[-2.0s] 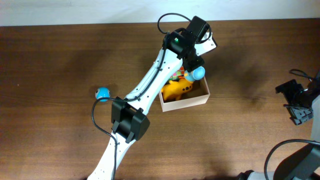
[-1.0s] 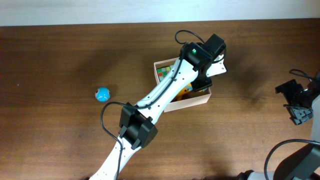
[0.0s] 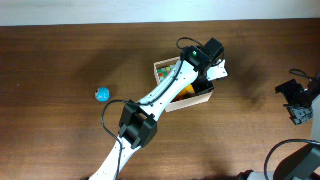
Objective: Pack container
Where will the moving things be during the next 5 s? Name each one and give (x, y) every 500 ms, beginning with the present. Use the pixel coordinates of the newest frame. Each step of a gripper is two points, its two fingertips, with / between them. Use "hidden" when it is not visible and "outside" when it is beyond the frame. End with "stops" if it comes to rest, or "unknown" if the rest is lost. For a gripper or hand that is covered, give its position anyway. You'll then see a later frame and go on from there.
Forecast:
robot's left gripper: (201, 81)/(206, 92) (200, 82)/(204, 93) (199, 81)/(204, 93) (196, 76)/(204, 93) (199, 70)/(207, 88) (197, 65)/(205, 84) (185, 58)/(194, 76) (182, 67)/(190, 83) (185, 74)/(193, 89) (186, 75)/(193, 90) (188, 68)/(196, 84)

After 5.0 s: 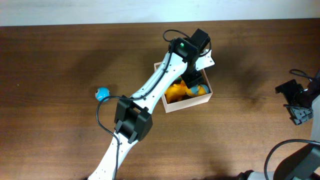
blue ball: (102, 94) (102, 94) (102, 94) hidden (102, 94) (102, 94) (102, 95) (102, 95) (115, 86) (144, 69) (174, 51)
robot's left gripper: (188, 68)/(196, 84) (190, 61)/(199, 78) (179, 49)/(193, 68) (121, 51)/(144, 56) (107, 73)/(130, 74) (101, 87)/(124, 87) (96, 96)/(118, 97) (95, 99)/(116, 99) (103, 98)/(111, 97) (132, 70)/(138, 70) (174, 54)/(179, 57)

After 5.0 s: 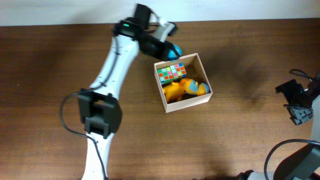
blue and orange duck toy: (195, 87) (195, 87) (195, 87) hidden (195, 87) hidden (195, 87) (191, 89) (186, 91) (179, 89) (180, 86)
white cardboard box: (183, 82) (183, 82) (183, 82) (183, 82) (183, 82) (183, 82) (183, 82) (179, 83) (174, 84) (169, 82) (169, 79)
robot's left gripper: (174, 54)/(179, 57) (188, 60)/(203, 74) (185, 62)/(201, 77) (192, 86)/(206, 102) (184, 83)/(197, 104) (177, 99)/(188, 119) (173, 105)/(184, 124) (165, 97)/(175, 118) (158, 87)/(167, 108) (150, 87)/(161, 107) (154, 79)/(164, 100)

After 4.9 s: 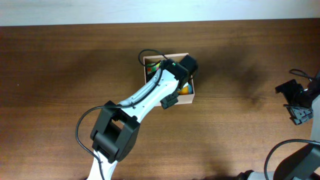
robot's left gripper: (153, 81)/(163, 102) (155, 80)/(163, 102) (161, 69)/(173, 92) (129, 55)/(154, 67) (103, 57)/(132, 62) (102, 58)/(132, 62) (101, 62)/(130, 66) (50, 37)/(88, 29) (57, 80)/(91, 77) (67, 105)/(97, 102) (78, 110)/(105, 109)

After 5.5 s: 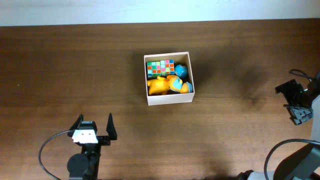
robot's right gripper: (278, 93)/(290, 115) (278, 93)/(290, 115) (278, 93)/(290, 115) (278, 93)/(290, 115) (278, 93)/(290, 115) (278, 93)/(290, 115) (277, 93)/(290, 115) (238, 80)/(257, 96) (232, 93)/(257, 106) (253, 91)/(281, 104) (245, 92)/(269, 99)

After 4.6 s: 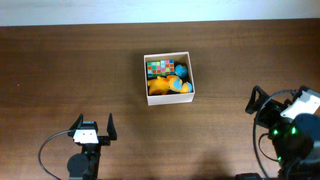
robot's right gripper: (255, 87)/(282, 98) (243, 93)/(267, 100) (242, 99)/(271, 99) (235, 103)/(263, 101) (226, 107)/(253, 104) (221, 111)/(247, 108) stops

